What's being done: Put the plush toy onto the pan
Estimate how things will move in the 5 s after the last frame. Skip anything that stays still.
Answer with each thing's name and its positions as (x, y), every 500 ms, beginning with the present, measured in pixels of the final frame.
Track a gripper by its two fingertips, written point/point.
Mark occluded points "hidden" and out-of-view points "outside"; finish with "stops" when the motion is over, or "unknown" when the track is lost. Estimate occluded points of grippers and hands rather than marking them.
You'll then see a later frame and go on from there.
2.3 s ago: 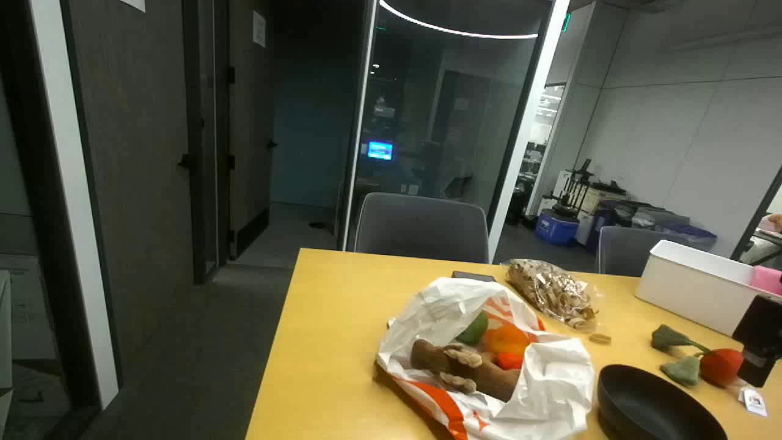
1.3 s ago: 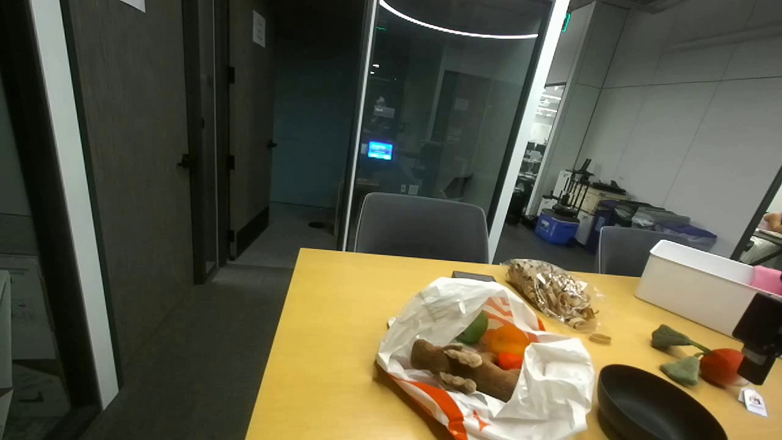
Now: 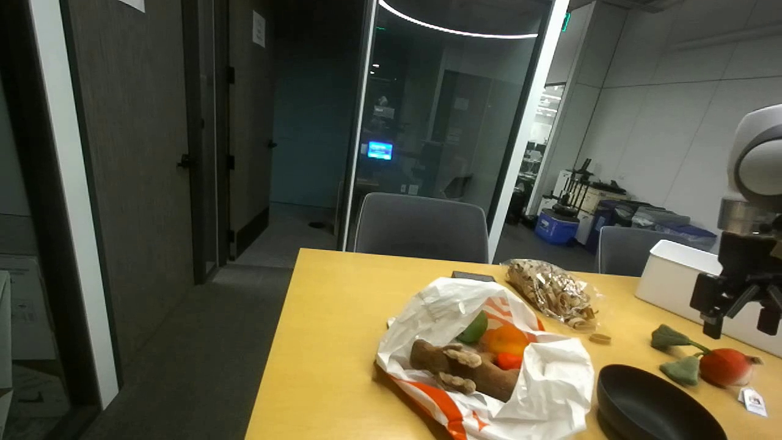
red radish plush with green leaves: (706, 362) (706, 362) (706, 362) (706, 362) (706, 361) (702, 359) (701, 357) (709, 349) (713, 320) (702, 297) (684, 295)
gripper: (765, 332)/(715, 337) (743, 354)/(693, 359) (762, 373)/(705, 373) (761, 371)/(703, 370) (771, 365)/(712, 361) (733, 357)/(682, 353) (721, 357)/(693, 356) (722, 351)/(713, 351) (727, 318)/(718, 318) (718, 288)/(710, 289) (691, 281)/(686, 284)

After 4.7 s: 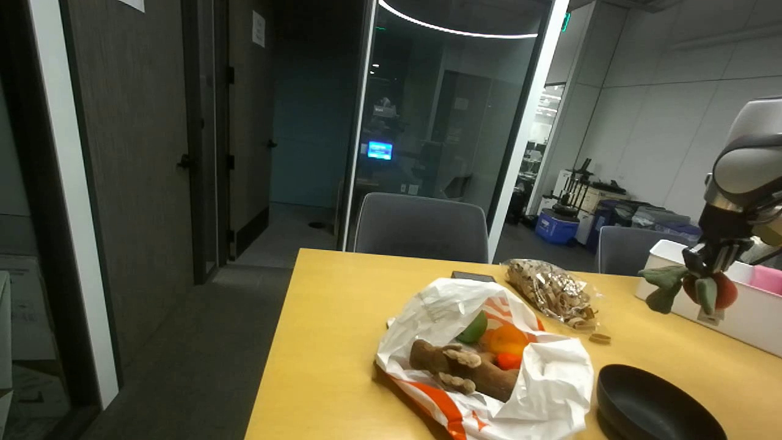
red radish plush with green leaves: (693, 291) (676, 298) (672, 340) (668, 378) (664, 402) (662, 411) stops
gripper: (705, 283)/(699, 285) (680, 283)/(677, 287) (672, 321)/(670, 326) (667, 363)/(666, 372) (679, 356)/(674, 380) (678, 357)/(670, 382) (575, 291)/(564, 314) (488, 258)/(480, 285) (458, 282)/(451, 311) (477, 281)/(474, 310) (481, 300)/(482, 333)

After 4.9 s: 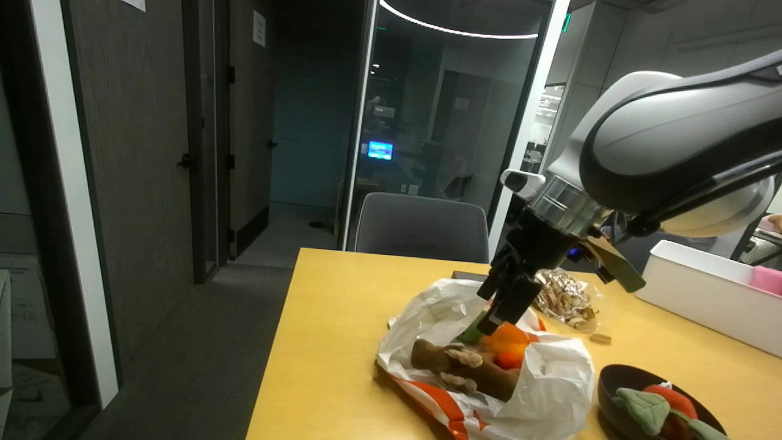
brown moose plush toy: (466, 369) (466, 369) (466, 369) (466, 367) (466, 363) (478, 348) (497, 315) (497, 286) (516, 265) (552, 278) (588, 292)
gripper: (482, 297)/(483, 330) (472, 328)/(471, 360) (464, 355)/(462, 386) (459, 360)/(457, 375) (459, 361)/(458, 365) (470, 352)/(470, 355) (493, 315)/(495, 318) (488, 272)/(491, 274) (511, 252)/(512, 254) (556, 255)/(560, 255) (582, 271)/(583, 270)

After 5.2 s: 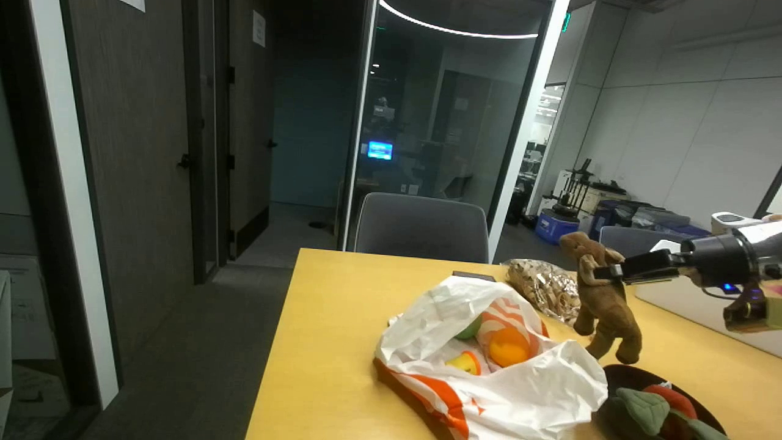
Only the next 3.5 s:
red radish plush with green leaves: (662, 411) (662, 411) (663, 411) (669, 415) (690, 427) (703, 433) stops
brown moose plush toy: (602, 297) (628, 321) (647, 328) (640, 348) (649, 378) (654, 394) stops
black pan: (660, 413) (660, 413) (660, 413) (661, 414) (680, 425) (691, 432) stops
gripper: (594, 280)/(594, 279) (619, 299)/(618, 297) (646, 300)/(643, 297) (629, 319)/(627, 316) (638, 367)/(634, 364) (650, 381)/(636, 369) (673, 371)/(641, 349) (694, 373)/(651, 359)

